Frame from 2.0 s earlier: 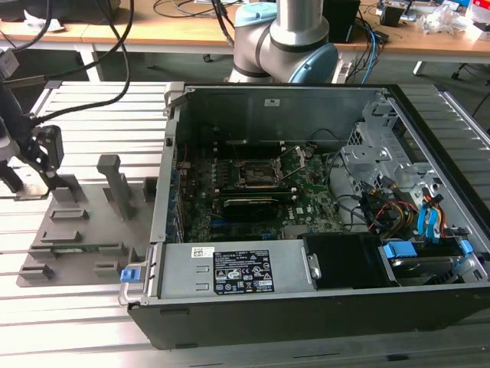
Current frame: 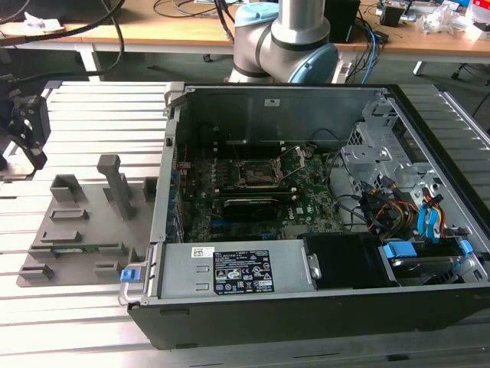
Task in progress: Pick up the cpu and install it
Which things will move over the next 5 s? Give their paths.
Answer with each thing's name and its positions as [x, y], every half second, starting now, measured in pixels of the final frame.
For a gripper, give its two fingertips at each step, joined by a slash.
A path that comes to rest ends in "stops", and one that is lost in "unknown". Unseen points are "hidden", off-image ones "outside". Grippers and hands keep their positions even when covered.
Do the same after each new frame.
square silver CPU: [18, 169] [13, 159] [9, 150] [5, 141] [7, 129] [10, 120] [15, 110] [15, 105] [14, 99] [19, 95] [43, 95]
gripper: [54, 181]/[23, 184] [50, 174]/[18, 177] [44, 164]/[11, 167] [41, 156]/[7, 159] [42, 148]/[8, 151] [45, 138]/[12, 140] [49, 128]/[17, 130] [49, 120]/[17, 122] [46, 114]/[14, 117] [47, 114]/[14, 116] [63, 114]/[31, 116]

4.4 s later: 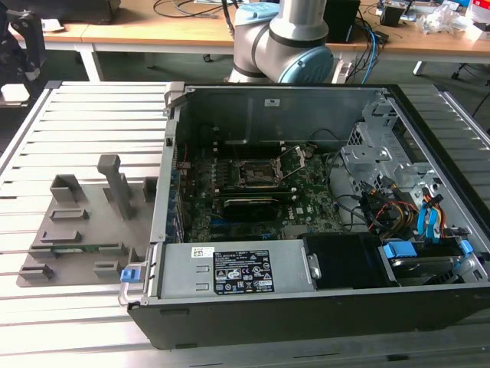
square silver CPU: [14, 95] [38, 95] [64, 95] [91, 95] [120, 95] [145, 95] [163, 95] [191, 95] [206, 95] [229, 95] [254, 95]
gripper: [46, 114]/[14, 116] [58, 114]/[26, 116] [88, 114]/[56, 116] [111, 113]/[80, 115] [139, 112]/[108, 114] [165, 112]/[134, 114] [182, 111]/[152, 113] [208, 111]/[178, 112] [221, 110]/[191, 112] [240, 110]/[211, 112] [262, 109]/[233, 111]

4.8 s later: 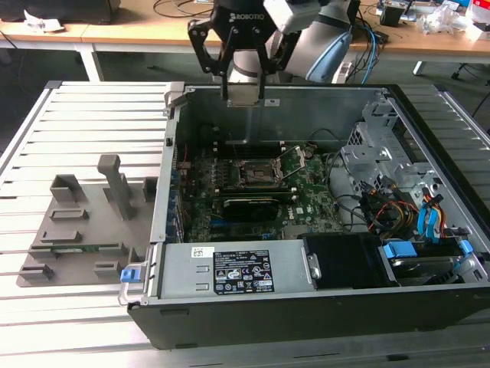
square silver CPU: [243, 95] [270, 95] [295, 96] [315, 97] [314, 102] [313, 105] [311, 106] [309, 108] [308, 111] [308, 114] [307, 117]
gripper: [253, 109]/[224, 111] [276, 109]/[248, 110] [300, 108]/[272, 110] [322, 108]/[294, 110] [320, 115]/[293, 117] [320, 116]/[293, 117] [319, 116]/[292, 118] [317, 118]/[290, 119] [316, 120]/[290, 122] [316, 123]/[289, 125] [315, 126]/[289, 128]

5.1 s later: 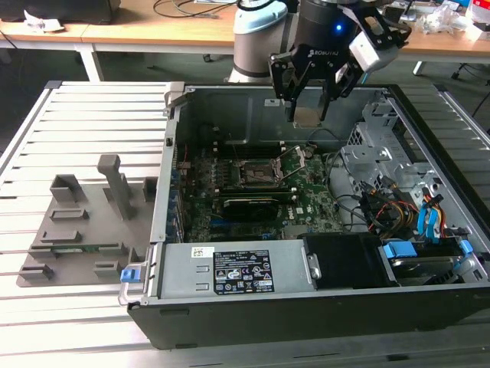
square silver CPU: [307, 117] [306, 123] [304, 128] [303, 134] [301, 139] [297, 141] [294, 144] [290, 147] stops
gripper: [315, 127]/[289, 128] [313, 133]/[287, 135] [311, 140]/[286, 141] [310, 142]/[286, 144] [309, 145]/[285, 147] [300, 148]/[276, 149] [299, 151]/[275, 152] [298, 153]/[274, 155] stops

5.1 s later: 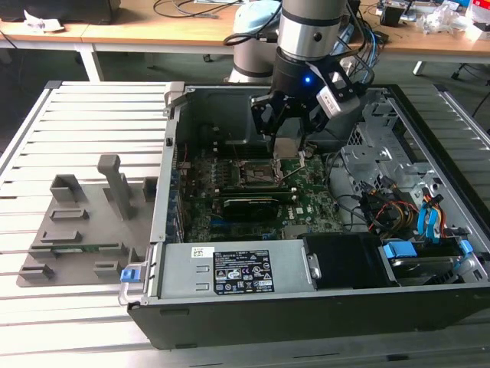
square silver CPU: [286, 148] [284, 148] [281, 148] [278, 148] [277, 148] stops
gripper: [295, 154]/[271, 156] [289, 155]/[266, 157] [288, 154]/[264, 156] [288, 154]/[264, 155] [288, 155]/[264, 155] [287, 156]/[263, 154] [287, 157]/[263, 154] stops

